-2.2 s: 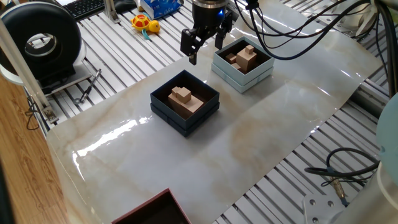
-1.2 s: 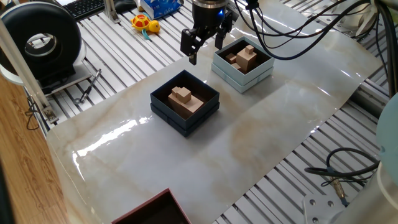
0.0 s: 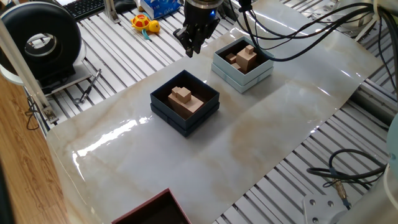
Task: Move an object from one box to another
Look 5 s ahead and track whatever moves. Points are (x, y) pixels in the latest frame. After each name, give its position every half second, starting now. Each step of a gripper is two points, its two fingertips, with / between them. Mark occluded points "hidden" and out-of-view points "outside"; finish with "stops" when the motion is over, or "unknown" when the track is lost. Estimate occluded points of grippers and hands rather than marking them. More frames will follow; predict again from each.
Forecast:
gripper: (187, 55)/(195, 51) (188, 55)/(196, 51) (190, 56)/(198, 52) (189, 62)/(197, 57) (191, 74)/(201, 69) (182, 82)/(193, 75) (173, 86)/(186, 78) (171, 89)/(184, 82) (174, 93)/(187, 85) (175, 96)/(187, 88) (181, 91)/(182, 91)

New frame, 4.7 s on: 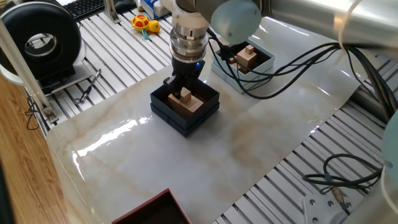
wooden cube: (183, 95) (185, 93) (184, 82) (186, 72) (196, 61) (212, 50) (221, 47) (235, 41) (238, 40) (240, 44) (243, 48)
gripper: (176, 96)/(186, 89) (182, 90)/(182, 89) (181, 81)/(181, 80) (184, 68)/(184, 68) (194, 57)/(195, 57) (208, 48)/(208, 48) (218, 44)/(218, 44) (230, 38)/(231, 38) (235, 38)/(235, 38) (237, 42)/(237, 41) (241, 47)/(241, 47)

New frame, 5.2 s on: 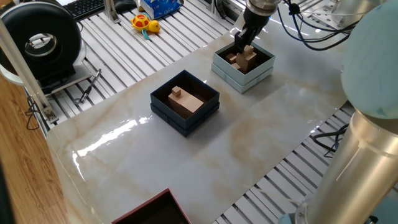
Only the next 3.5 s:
gripper: (242, 49)/(242, 49) (243, 50)/(243, 50) (243, 51)/(245, 50) (242, 52)/(247, 48) (242, 53)/(249, 46) (242, 52)/(249, 46) (243, 50)/(250, 43) (244, 41)/(251, 35)

